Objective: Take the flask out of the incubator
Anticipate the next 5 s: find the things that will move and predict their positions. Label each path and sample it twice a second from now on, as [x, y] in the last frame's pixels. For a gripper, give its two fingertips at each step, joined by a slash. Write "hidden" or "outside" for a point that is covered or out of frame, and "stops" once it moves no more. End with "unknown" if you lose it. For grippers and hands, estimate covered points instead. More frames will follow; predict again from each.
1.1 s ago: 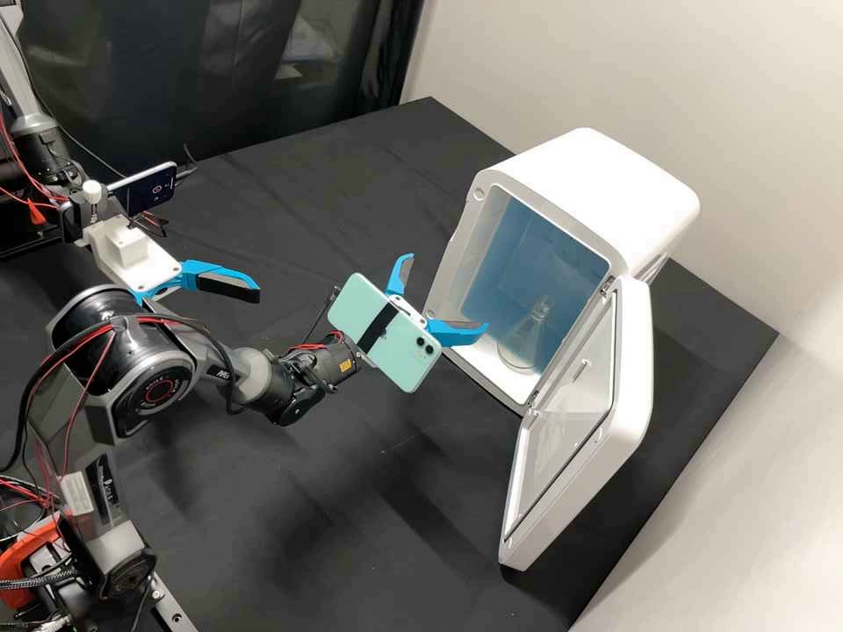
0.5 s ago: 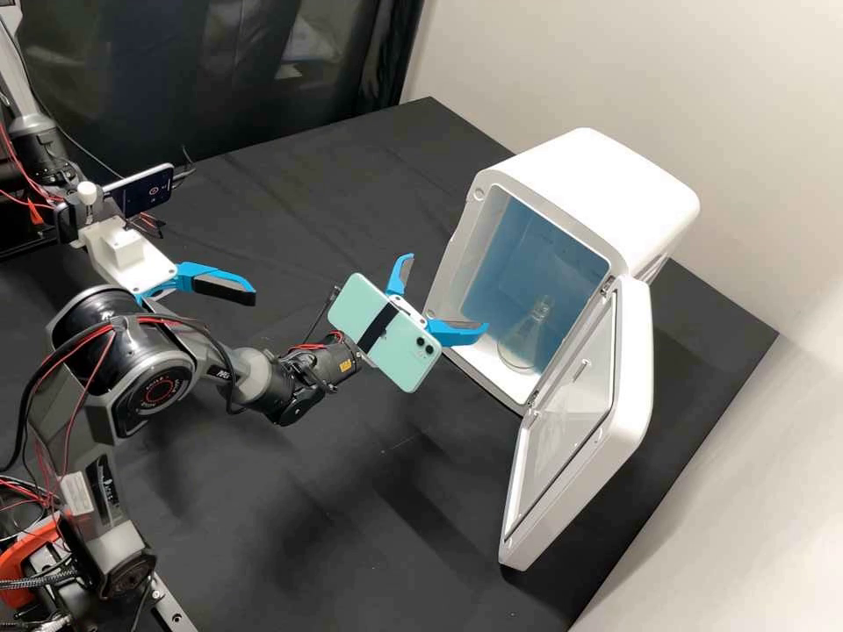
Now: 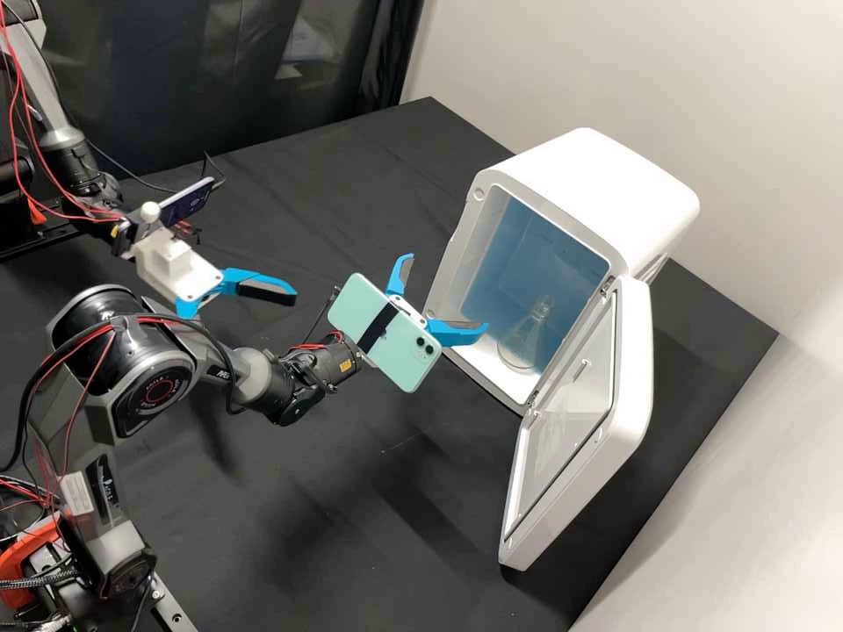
robot's left gripper: [165, 372]/[254, 294] [207, 341]/[271, 270] [220, 338]/[276, 268] [220, 338]/[276, 268] [220, 338]/[276, 268] [220, 338]/[276, 268] [220, 338]/[276, 268] [219, 339]/[275, 269] stops
robot's right gripper: [399, 304] [399, 304] [399, 304] [420, 308] [446, 316] [459, 303] [461, 311] [473, 322] [482, 315] [486, 315] [492, 307]

